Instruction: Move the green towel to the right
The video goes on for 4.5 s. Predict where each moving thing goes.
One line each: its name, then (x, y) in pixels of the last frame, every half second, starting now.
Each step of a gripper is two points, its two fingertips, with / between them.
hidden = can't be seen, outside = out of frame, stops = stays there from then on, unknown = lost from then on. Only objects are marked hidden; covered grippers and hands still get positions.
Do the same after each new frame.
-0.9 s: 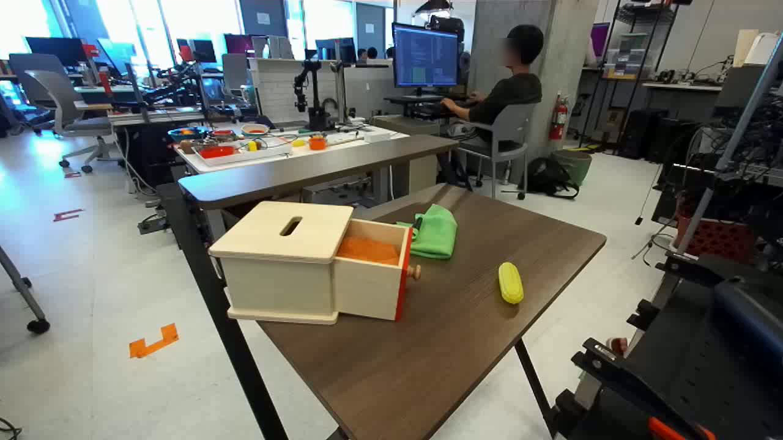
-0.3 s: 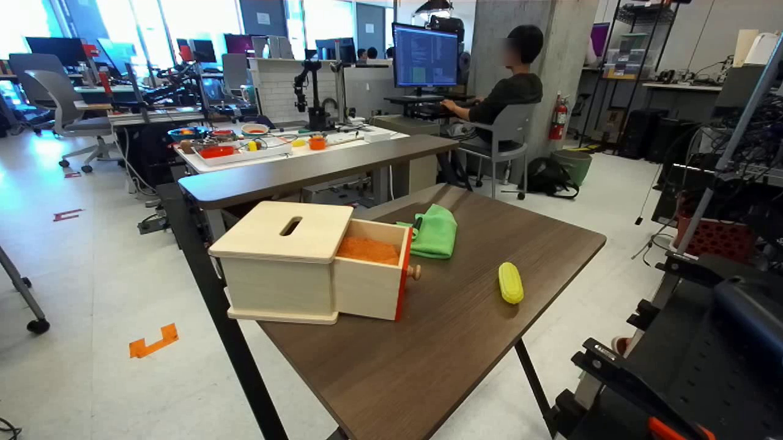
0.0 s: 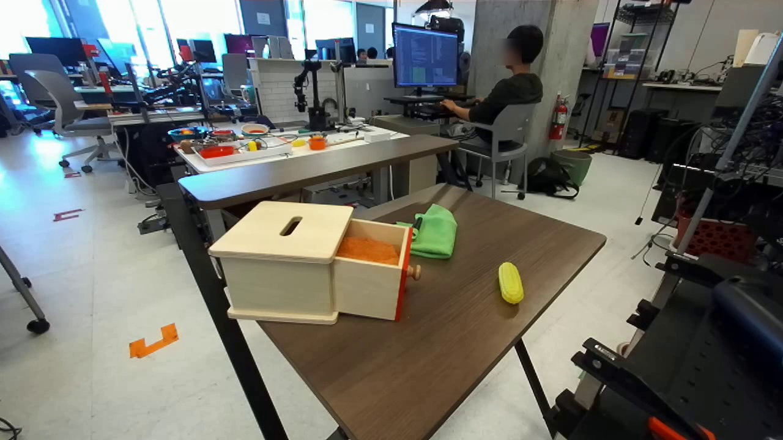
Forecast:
green towel: (431, 233) (431, 233) (431, 233) (431, 233) (431, 233) (431, 233) (431, 233) (437, 233) (467, 231) (511, 233)
gripper: (681, 2)/(643, 1) (644, 30)/(608, 31) (547, 103)/(513, 109) (474, 153)/(440, 162) (450, 193)/(419, 206) (439, 211)/(409, 225) (436, 223)/(407, 238) (442, 227)/(414, 241) (477, 233)/(450, 246) (522, 235)/(494, 247)

